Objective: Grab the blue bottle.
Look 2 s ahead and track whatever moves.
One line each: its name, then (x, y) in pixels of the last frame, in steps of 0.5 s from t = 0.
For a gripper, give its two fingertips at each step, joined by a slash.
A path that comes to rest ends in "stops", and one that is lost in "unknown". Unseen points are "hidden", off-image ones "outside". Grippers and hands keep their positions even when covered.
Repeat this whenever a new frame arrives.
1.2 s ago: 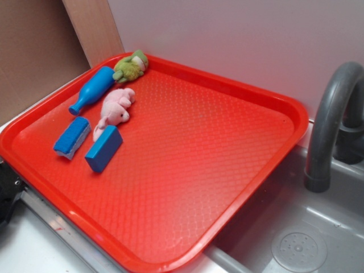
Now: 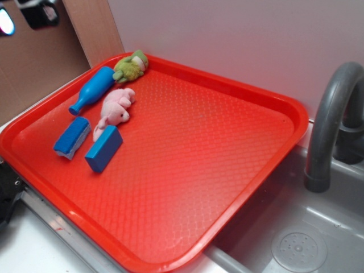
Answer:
robot's right gripper: (5, 36)/(42, 29) (49, 69)/(83, 63) (66, 85)/(94, 82) (82, 97)/(107, 98) (73, 87)/(96, 89)

